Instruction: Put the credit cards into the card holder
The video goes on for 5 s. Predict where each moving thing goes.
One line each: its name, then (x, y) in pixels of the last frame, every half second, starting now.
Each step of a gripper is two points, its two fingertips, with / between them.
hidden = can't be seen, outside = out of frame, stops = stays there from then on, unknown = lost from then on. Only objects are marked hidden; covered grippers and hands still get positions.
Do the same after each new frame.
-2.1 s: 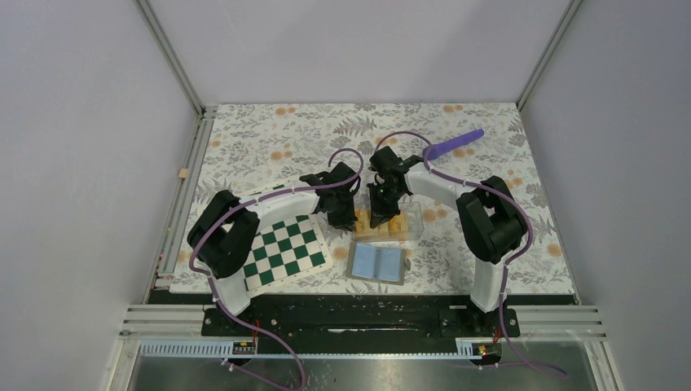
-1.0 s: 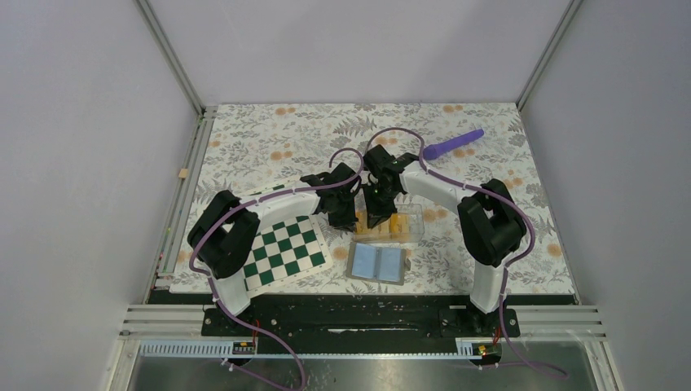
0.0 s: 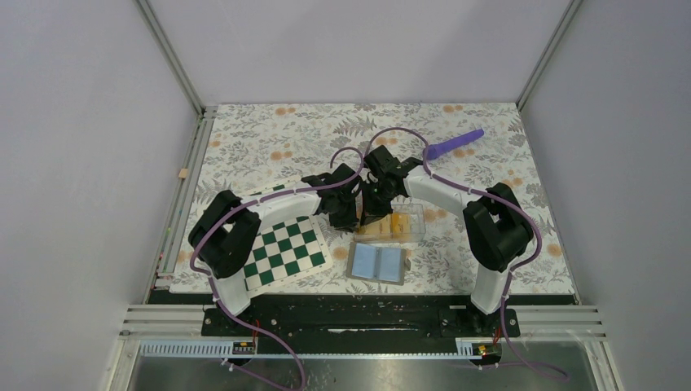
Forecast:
gold credit card: (374, 226) (369, 195) (375, 221) (377, 232) (374, 230) (373, 228) (370, 227) (376, 235) (383, 246) (386, 257) (386, 257)
robot's left gripper: (353, 230)/(357, 230) (346, 204)/(363, 201) (358, 226)/(367, 222) (375, 228)/(376, 227) (376, 227)/(376, 226) (374, 223)/(374, 223) (342, 217)/(356, 213) (322, 230)/(340, 226) (335, 250)/(351, 247) (344, 259)/(354, 256) (351, 269)/(353, 268)
robot's right gripper: (362, 223)/(362, 223) (371, 203)/(371, 203) (385, 227)/(385, 227) (380, 235)/(380, 235) (375, 233)/(381, 236) (371, 230)/(371, 230) (372, 231)/(372, 231) (379, 233)/(379, 233) (384, 242)/(384, 242) (387, 263)/(387, 263) (385, 259)/(385, 259)

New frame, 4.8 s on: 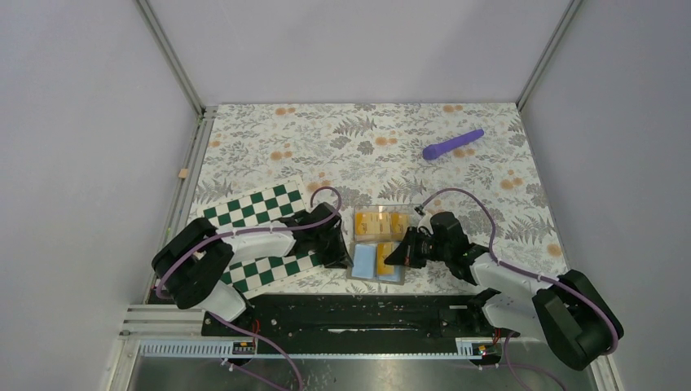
gold credit card: (385, 258) (389, 256) (387, 260) (387, 262) (389, 264) (394, 267) (393, 270) (396, 273) (397, 273) (389, 270) (389, 269)
grey card holder with blue sleeves: (377, 262) (383, 262) (386, 262) (387, 263) (390, 266) (394, 269) (395, 270) stops
robot's left gripper: (347, 266)/(352, 264) (353, 272)/(355, 271) (356, 272)/(357, 271) (357, 272)/(358, 271) (360, 273)/(361, 273) (364, 273)/(364, 273) (365, 274)/(365, 274) (367, 274)/(367, 274) (372, 275)/(372, 274) (371, 275)/(372, 275) (365, 269)/(372, 269)
robot's right gripper: (386, 261)/(386, 261) (389, 258)/(389, 258) (388, 261)/(388, 261) (386, 263)/(386, 263) (387, 265)/(387, 265) (394, 269)/(394, 269) (392, 272)/(392, 272) (394, 277)/(400, 279) (391, 277)/(402, 280) (379, 275)/(393, 278) (378, 271)/(397, 274)

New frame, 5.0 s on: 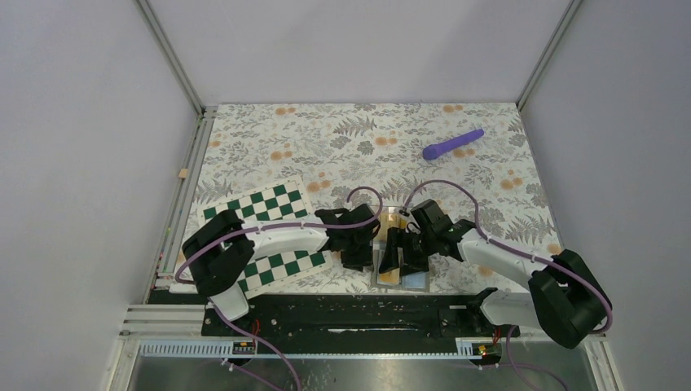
robot's left gripper: (363, 269)/(372, 268) (373, 266)/(386, 265) (377, 270)/(389, 269) (375, 267)/(385, 266) (379, 269)/(381, 269) (384, 264)/(386, 264) (384, 263)/(390, 264) (382, 264)/(392, 265) (383, 267)/(386, 267) (401, 260)/(403, 260) (392, 263)/(401, 264)
robot's right gripper: (380, 271)/(399, 273) (394, 275)/(410, 276) (400, 280)/(405, 280) (400, 279)/(404, 280) (399, 280)/(403, 280) (400, 280)/(403, 281) (397, 275)/(409, 276) (403, 281)/(407, 281) (402, 281)/(404, 282) (403, 281)/(404, 282) (405, 276)/(407, 276)

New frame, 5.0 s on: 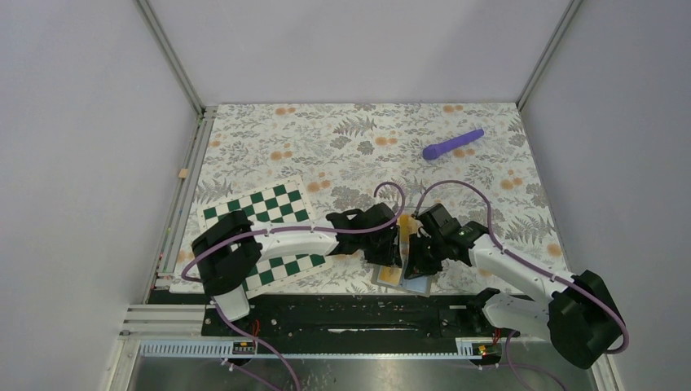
robot's left gripper: (391, 263)/(400, 264) (377, 265)/(386, 266) (378, 264)/(387, 265) (380, 265)/(386, 265) (389, 262)/(391, 262) (400, 263)/(405, 264) (399, 268)/(407, 269) (402, 270)/(408, 271) (410, 271)/(411, 271) stops
robot's right gripper: (405, 276)/(407, 276) (400, 275)/(401, 275) (400, 278)/(401, 278) (399, 278)/(400, 278) (400, 278)/(401, 278) (403, 276)/(405, 276) (410, 271)/(426, 272) (407, 261)/(429, 263) stops

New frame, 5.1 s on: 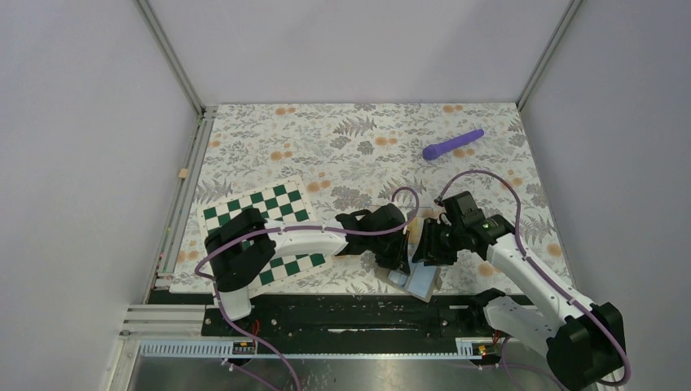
gold credit card: hidden (409, 277) hidden hidden (410, 278) (410, 278) (409, 277) (404, 272) (399, 268) (389, 270) (378, 273)
grey card holder with blue sleeves: (408, 275) (396, 271) (395, 269) (393, 269) (395, 273) (395, 273) (394, 273) (389, 270) (385, 268) (376, 271) (365, 276)
robot's left gripper: (408, 272)/(409, 272) (407, 275)/(407, 275) (394, 273)/(399, 274) (387, 272)/(399, 274) (394, 276)/(395, 276) (394, 275)/(394, 275) (393, 275)/(395, 275) (390, 275)/(401, 273) (384, 268)/(404, 267) (373, 254)/(395, 255) (350, 249)/(372, 246)
robot's right gripper: (413, 260)/(423, 262) (411, 261)/(413, 261) (411, 266)/(413, 267) (412, 269)/(414, 270) (412, 270)/(414, 271) (416, 271)/(418, 271) (412, 271)/(414, 272) (400, 263)/(402, 264) (393, 256)/(394, 257) (379, 262)/(381, 263) (360, 257)/(367, 261)

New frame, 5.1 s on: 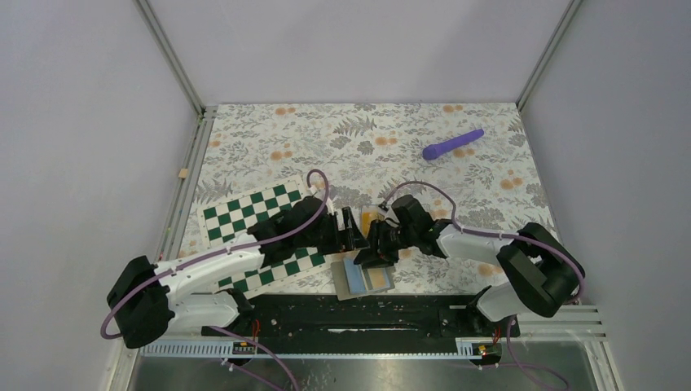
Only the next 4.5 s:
gold credit card: (376, 273) (376, 273) (385, 274) (400, 275) (411, 275) stops
grey card holder with blue sleeves: (363, 277) (363, 276) (372, 276) (388, 277) (399, 278) stops
robot's left gripper: (347, 248)/(368, 244) (329, 255)/(349, 247) (332, 268)/(347, 261) (358, 264)/(366, 262) (356, 256)/(374, 256) (353, 231)/(371, 227) (355, 234)/(368, 231) (362, 233)/(366, 232) stops
robot's right gripper: (354, 262)/(361, 266) (344, 263)/(356, 268) (341, 281)/(356, 284) (360, 282)/(380, 287) (371, 270)/(394, 273) (379, 210)/(399, 214) (381, 219)/(391, 220) (381, 230)/(386, 231) (381, 233)/(381, 233) (377, 235)/(377, 235)

